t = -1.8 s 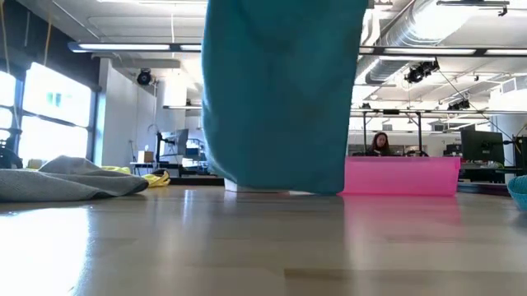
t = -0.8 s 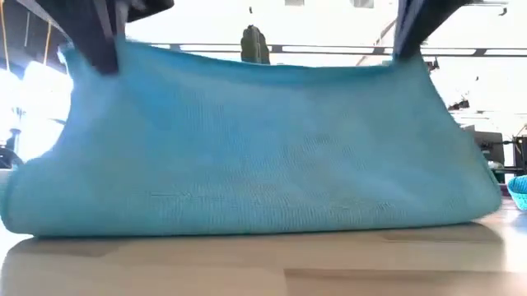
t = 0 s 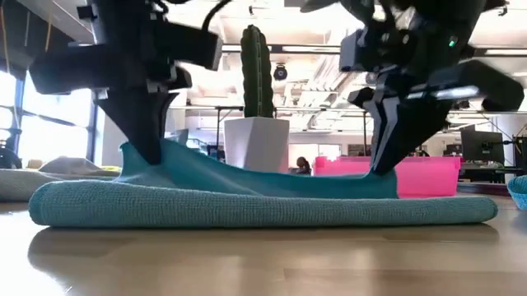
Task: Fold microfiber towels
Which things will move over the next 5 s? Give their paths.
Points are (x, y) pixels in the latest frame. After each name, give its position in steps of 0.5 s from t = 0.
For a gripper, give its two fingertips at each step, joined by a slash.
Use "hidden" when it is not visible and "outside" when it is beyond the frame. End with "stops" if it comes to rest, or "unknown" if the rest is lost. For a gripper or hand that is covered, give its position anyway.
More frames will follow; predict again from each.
teal microfiber towel: (262, 197) (264, 193) (266, 191) (267, 193) (268, 197) (268, 197) (271, 198) (275, 199) (277, 199) stops
robot's left gripper: (151, 162)/(151, 162) (165, 160)/(165, 160) (184, 156)/(184, 156) (176, 158)/(176, 159) (171, 150)/(167, 157) (159, 189)/(149, 195) (142, 212)/(136, 216) (144, 213)/(137, 217) (148, 212)/(141, 216) (150, 211)/(143, 215) (153, 211)/(147, 215)
robot's right gripper: (374, 175)/(374, 175) (356, 152)/(356, 152) (345, 159)/(345, 159) (340, 162)/(338, 159) (349, 147)/(346, 143) (367, 145)/(364, 145) (386, 177)/(390, 182) (377, 190)/(392, 201) (357, 185)/(372, 202) (358, 196)/(373, 210) (363, 202)/(365, 204)

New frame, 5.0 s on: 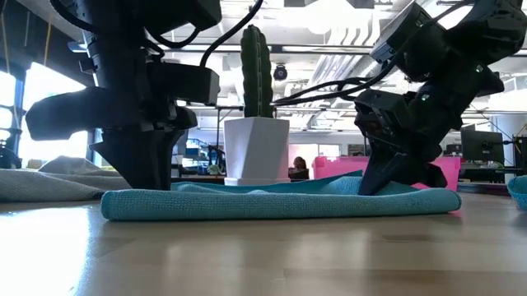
teal microfiber towel: (282, 199) (302, 200) (391, 183) (364, 177) (338, 171) (312, 176) (306, 176) (303, 178) (301, 196) (306, 196) (306, 196)
robot's left gripper: (153, 211)/(147, 215) (157, 196)/(150, 200) (145, 195)/(137, 199) (130, 194)/(121, 198) (119, 192)/(107, 196) (108, 180)/(95, 186) (106, 178)/(93, 184) (109, 177)/(96, 183) (131, 173)/(120, 181) (174, 170)/(166, 177) (240, 144)/(237, 149)
robot's right gripper: (363, 202)/(365, 204) (385, 205)/(385, 205) (427, 155)/(427, 155) (388, 136)/(388, 136) (330, 141)/(330, 141) (280, 155)/(280, 155) (265, 151)/(272, 153) (257, 102)/(273, 109) (330, 148)/(342, 144) (371, 178)/(374, 171) (392, 130)/(398, 127)

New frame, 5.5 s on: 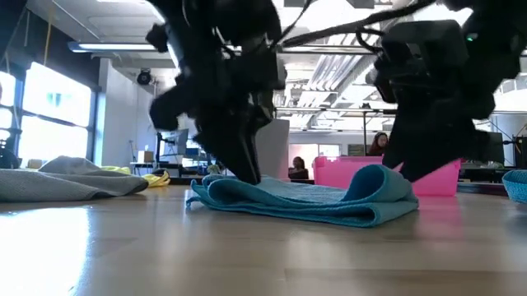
teal microfiber towel: (306, 197) (314, 198) (322, 199) (326, 200) (324, 200) (326, 199) (329, 197) (335, 170) (330, 143) (350, 140) (381, 163)
robot's left gripper: (253, 185)/(251, 186) (232, 207)/(231, 207) (246, 181)/(245, 182) (222, 195)/(220, 196) (225, 194)/(223, 195) (232, 189)/(230, 190) (234, 169)/(233, 171) (226, 93)/(224, 92) (215, 66)/(214, 66) (213, 69)/(212, 68) (212, 71)/(211, 71)
robot's right gripper: (386, 170)/(398, 185) (359, 185)/(366, 188) (378, 152)/(387, 170) (389, 197)/(411, 216) (369, 193)/(392, 215) (374, 210)/(379, 214) (372, 189)/(372, 189) (355, 142)/(355, 142) (337, 108)/(337, 108) (362, 121)/(362, 121) (397, 150)/(397, 150)

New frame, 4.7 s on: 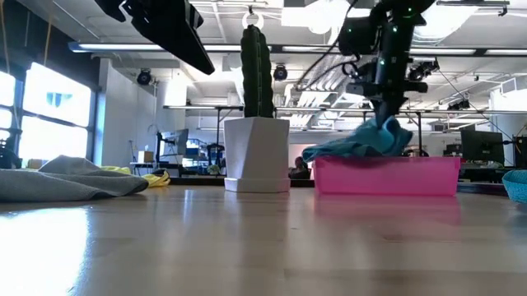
teal microfiber towel: (366, 146) (392, 174) (394, 179) (392, 183) (392, 184) (392, 184) (392, 184) (392, 184) (392, 184) (392, 184) hidden
green microfiber towel: hidden hidden hidden hidden hidden hidden (17, 232) (74, 220) (74, 220) (74, 220) (70, 217)
robot's left gripper: (211, 70)/(210, 70) (212, 71)/(211, 71) (210, 72)/(209, 73) (204, 75)/(203, 74) (16, 100)/(5, 95) outside outside (231, 173)/(227, 174) outside outside outside
robot's right gripper: (382, 130)/(382, 130) (403, 156)/(403, 156) (397, 156)/(405, 154) (368, 133)/(374, 134) (315, 81)/(317, 86) (320, 49)/(322, 58) (320, 55)/(320, 65) (330, 45)/(328, 56) (266, 113)/(263, 112) (194, 185)/(190, 172) (92, 287)/(103, 262)

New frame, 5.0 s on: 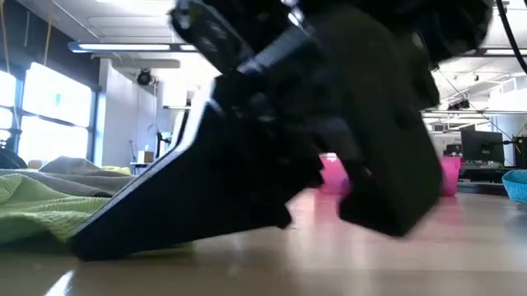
green microfiber towel: (70, 217) (80, 217) (127, 203) (227, 167) (327, 132) (333, 124) (338, 128) (338, 128) (336, 128) (334, 126) (318, 112)
robot's left gripper: outside outside outside (69, 129)/(58, 128) (268, 20)/(271, 19) (286, 35)/(294, 32) (309, 33)/(325, 29) (332, 39)/(346, 32) (302, 119)/(312, 116) (291, 138)/(297, 135) (281, 116)/(281, 115)
robot's right gripper: (92, 287)/(103, 262) outside (265, 205)/(265, 205) (297, 25)/(297, 25) outside (319, 8)/(319, 8) (338, 23)/(338, 23) (338, 23)/(338, 23) (340, 20)/(340, 20) (336, 17)/(336, 17) (338, 13)/(338, 13)

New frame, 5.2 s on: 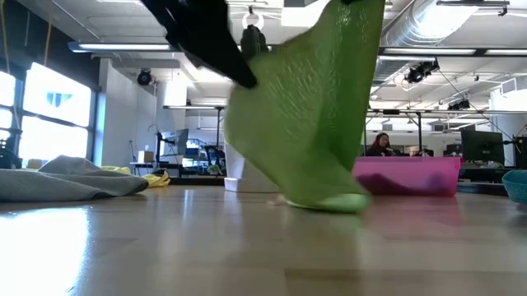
green microfiber towel: (309, 103) (259, 95) (257, 88) (265, 93) (274, 131) (277, 170) (279, 189) (275, 194) (274, 197) (272, 199) (270, 201)
robot's left gripper: (249, 83)/(249, 82) outside outside outside (142, 104)/(142, 104) (168, 132)/(168, 132) (190, 164)/(190, 164) (191, 174)/(191, 174) (196, 173)/(196, 173) (198, 173)/(196, 175) (170, 145)/(162, 154)
robot's right gripper: outside outside outside (344, 12)/(344, 12) (489, 84)/(489, 84) (431, 124)/(431, 124) (380, 163)/(380, 163) (367, 177)/(367, 177) (358, 175)/(352, 172) (368, 178)/(360, 172) (399, 149)/(395, 150)

